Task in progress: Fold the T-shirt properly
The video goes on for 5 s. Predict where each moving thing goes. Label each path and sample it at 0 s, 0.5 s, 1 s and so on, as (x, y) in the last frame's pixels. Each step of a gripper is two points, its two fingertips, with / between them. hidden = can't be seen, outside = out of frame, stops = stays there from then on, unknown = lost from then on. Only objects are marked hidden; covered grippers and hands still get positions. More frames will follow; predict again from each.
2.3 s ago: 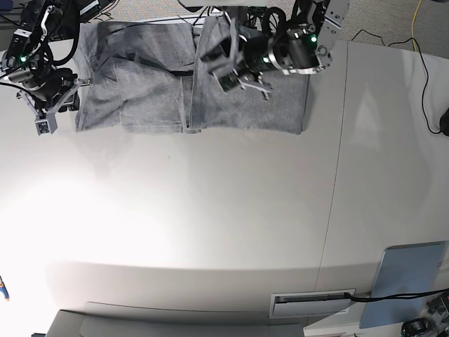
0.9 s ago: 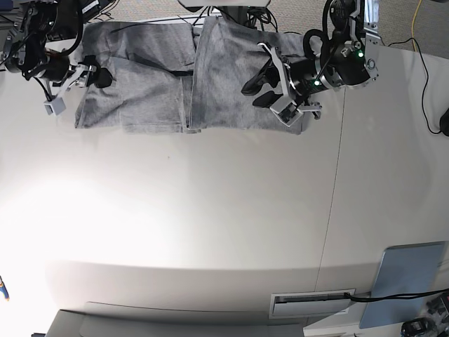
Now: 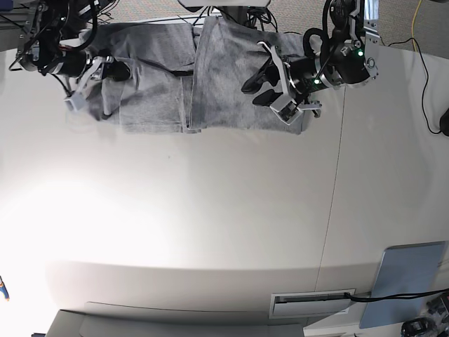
grey printed T-shirt: (194, 77) (163, 88) (165, 96) (190, 98) (209, 97) stops
robot's left gripper: (256, 103)/(246, 92) (260, 105)/(250, 94) (262, 100)/(252, 91) (262, 97)/(252, 89) (262, 97)/(252, 89) (293, 108)/(282, 102) (295, 109)/(285, 102) (295, 109)/(284, 103) (287, 111)/(277, 104) (245, 126)/(236, 115) (219, 132)/(210, 120)
robot's right gripper: (130, 67)/(121, 69) (86, 98)/(83, 98) (93, 117)/(90, 118) (191, 106)/(187, 108) (247, 75)/(231, 91) (218, 89)/(201, 103) (195, 72)/(178, 84) (238, 24)/(228, 37) (201, 71)/(188, 82) (127, 97)/(112, 103) (108, 93)/(92, 97)

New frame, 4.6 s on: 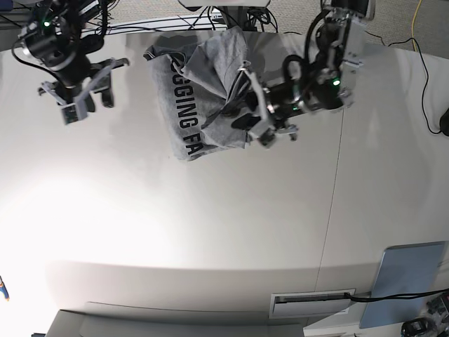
grey printed T-shirt: (210, 95) (210, 95) (210, 96) (242, 109) (243, 109) (244, 109) (244, 110) (241, 116) (238, 120) (234, 114) (231, 111)
robot's left gripper: (235, 127)/(226, 116) (219, 134)/(209, 123) (263, 164)/(262, 163) (331, 160)/(321, 157) (318, 142)/(311, 138) (281, 76)/(273, 67) (272, 70)/(265, 60) (278, 82)/(269, 74) (307, 129)/(297, 121) (312, 151)/(301, 144) (305, 119)/(295, 110)
robot's right gripper: (116, 97)/(100, 102) (109, 92)/(93, 97) (109, 92)/(93, 97) (110, 93)/(95, 98) (113, 94)/(98, 98) (139, 101)/(124, 108) (189, 144)/(175, 153) (216, 166)/(205, 175) (203, 144)/(192, 153) (178, 111)/(165, 119) (155, 112)/(141, 118)

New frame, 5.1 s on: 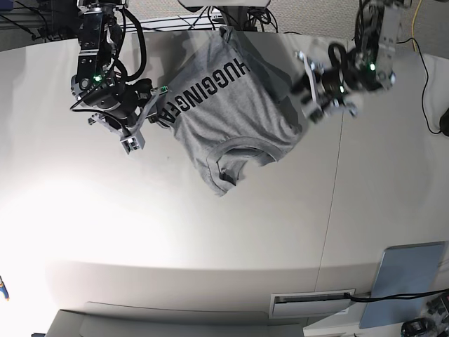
grey printed T-shirt: (231, 111) (224, 111) (210, 117) (204, 122) (205, 123) (205, 124) (205, 124) (205, 124) (208, 128) (222, 144) (222, 144)
robot's left gripper: (302, 103)/(293, 94) (284, 103)/(275, 96) (267, 138)/(257, 131) (286, 181)/(275, 176) (262, 186)/(248, 179) (244, 179)/(230, 173) (242, 185)/(234, 181) (256, 186)/(239, 180) (243, 191)/(242, 190) (275, 202)/(260, 197) (293, 193)/(292, 193)
robot's right gripper: (157, 112)/(143, 118) (161, 88)/(147, 94) (163, 66)/(149, 72) (140, 69)/(126, 74) (136, 69)/(122, 73) (135, 66)/(121, 71) (135, 67)/(121, 71) (135, 67)/(121, 71) (136, 67)/(121, 72) (137, 71)/(122, 76) (125, 75)/(111, 79)

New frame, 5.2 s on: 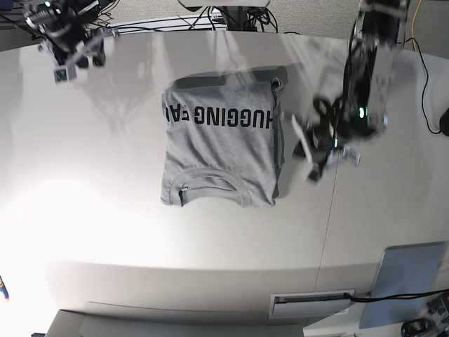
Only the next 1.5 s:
robot's left gripper: (299, 156)/(298, 155) (336, 66)/(335, 66) outside outside
robot's right gripper: (106, 57)/(92, 59) outside/(78, 2) outside outside

